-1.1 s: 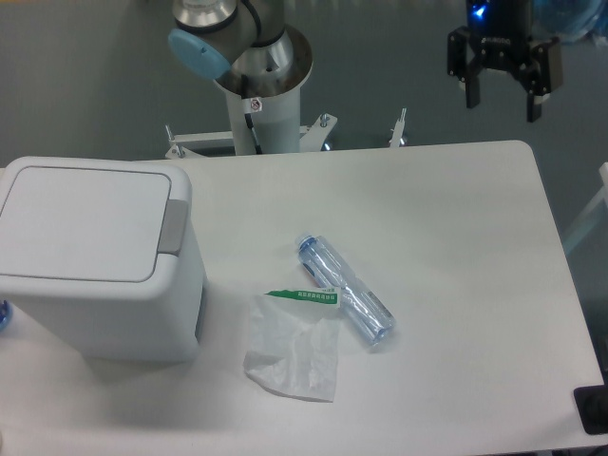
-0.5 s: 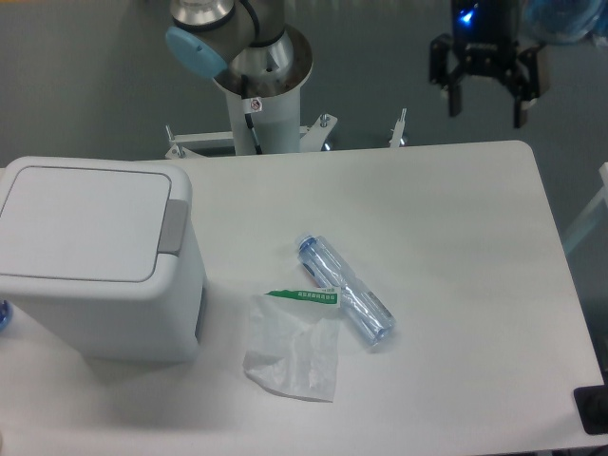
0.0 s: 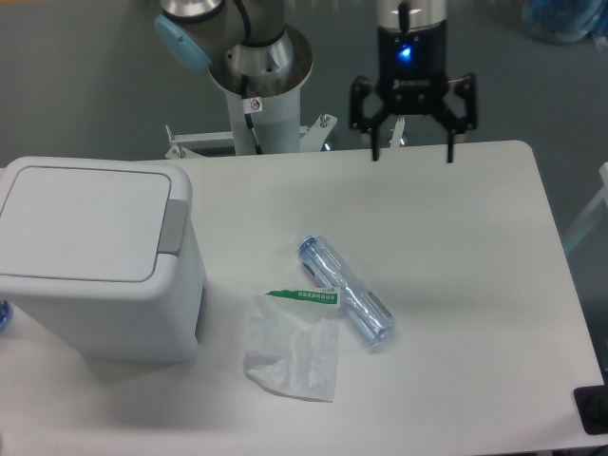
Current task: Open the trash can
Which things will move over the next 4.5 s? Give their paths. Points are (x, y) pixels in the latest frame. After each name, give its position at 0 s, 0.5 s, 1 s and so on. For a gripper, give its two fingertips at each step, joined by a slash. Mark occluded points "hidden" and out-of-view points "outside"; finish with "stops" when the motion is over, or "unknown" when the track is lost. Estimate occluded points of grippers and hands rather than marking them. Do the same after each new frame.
white trash can lid: (83, 224) (83, 224) (83, 224) (83, 224) (83, 224) (83, 224) (83, 224) (83, 224) (61, 214) (22, 197)
gripper: (449, 158)/(381, 158) (361, 184)/(291, 183) (274, 213)/(203, 200) (253, 232)/(183, 218) (245, 240)/(176, 226) (246, 243)/(177, 228) (248, 246)/(179, 232) (248, 247)/(180, 233) (249, 249)/(182, 236) (253, 246)/(180, 230)

